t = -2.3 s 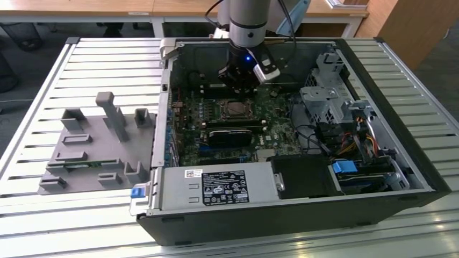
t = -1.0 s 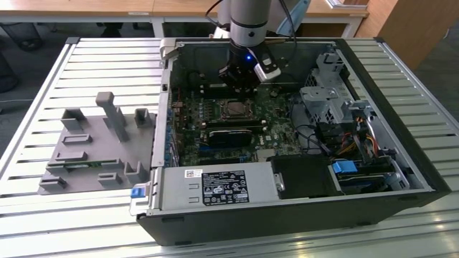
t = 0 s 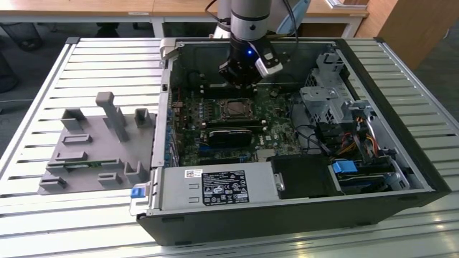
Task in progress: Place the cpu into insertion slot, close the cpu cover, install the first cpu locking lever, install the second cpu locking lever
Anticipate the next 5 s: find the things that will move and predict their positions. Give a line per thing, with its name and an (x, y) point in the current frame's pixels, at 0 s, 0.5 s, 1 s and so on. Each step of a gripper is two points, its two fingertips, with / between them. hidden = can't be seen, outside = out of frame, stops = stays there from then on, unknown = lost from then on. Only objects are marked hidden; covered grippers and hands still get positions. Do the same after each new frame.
gripper: (244, 104)/(243, 104) (244, 104)/(244, 104) (244, 105)/(244, 105) (244, 106)/(244, 106) (245, 106)/(244, 106) (245, 107)/(245, 107) (245, 108)/(245, 108) (246, 105)/(246, 105) (246, 103)/(246, 103) (248, 109)/(248, 109) (248, 113)/(248, 113)

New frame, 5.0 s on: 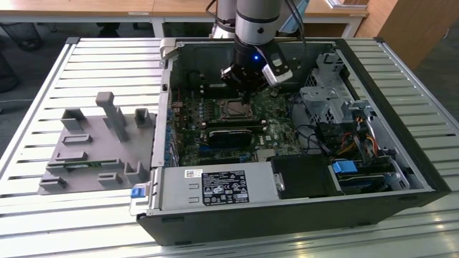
gripper: (248, 113)/(248, 113) (248, 115)/(248, 115) (249, 117)/(248, 117) (249, 120)/(249, 120) (249, 123)/(248, 123) (245, 124)/(244, 124) (238, 125)/(237, 125) (236, 127)/(236, 127) (235, 127)/(235, 127) (232, 129)/(232, 129) (230, 130)/(230, 130)

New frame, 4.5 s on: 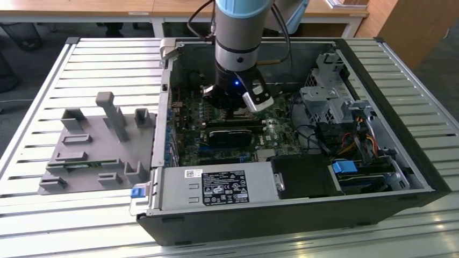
gripper: (232, 129)/(232, 129) (230, 130)/(230, 130) (230, 130)/(229, 130) (229, 132)/(229, 132) (228, 132)/(228, 132) (226, 131)/(226, 131) stops

